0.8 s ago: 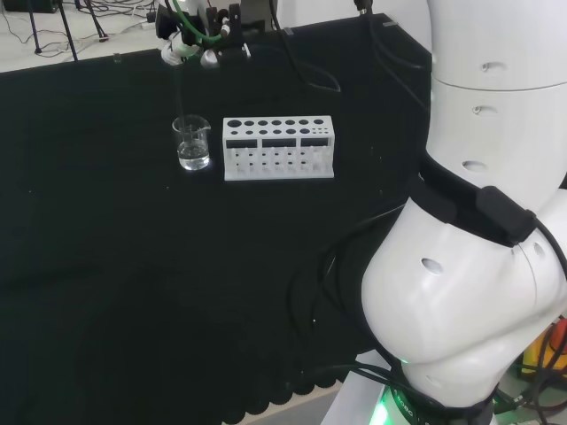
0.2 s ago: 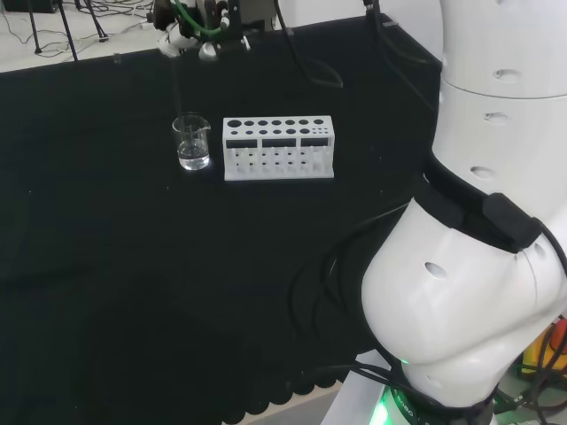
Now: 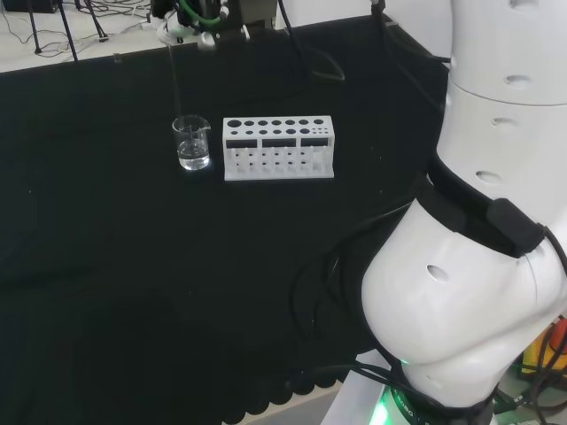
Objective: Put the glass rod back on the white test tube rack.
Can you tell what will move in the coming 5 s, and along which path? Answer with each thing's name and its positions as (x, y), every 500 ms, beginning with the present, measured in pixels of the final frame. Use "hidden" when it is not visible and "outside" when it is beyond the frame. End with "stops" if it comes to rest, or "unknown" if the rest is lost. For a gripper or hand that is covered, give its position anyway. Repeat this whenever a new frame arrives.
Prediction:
glass rod: (174, 73) (201, 51) (232, 36) (272, 36) (306, 44) (308, 52) (308, 60) (303, 75) (303, 91) (303, 97) (304, 103)
robot's hand: (179, 33) (199, 8) outside outside (323, 1) (318, 14) (324, 19) (312, 39) (315, 55) (314, 64) (314, 71)

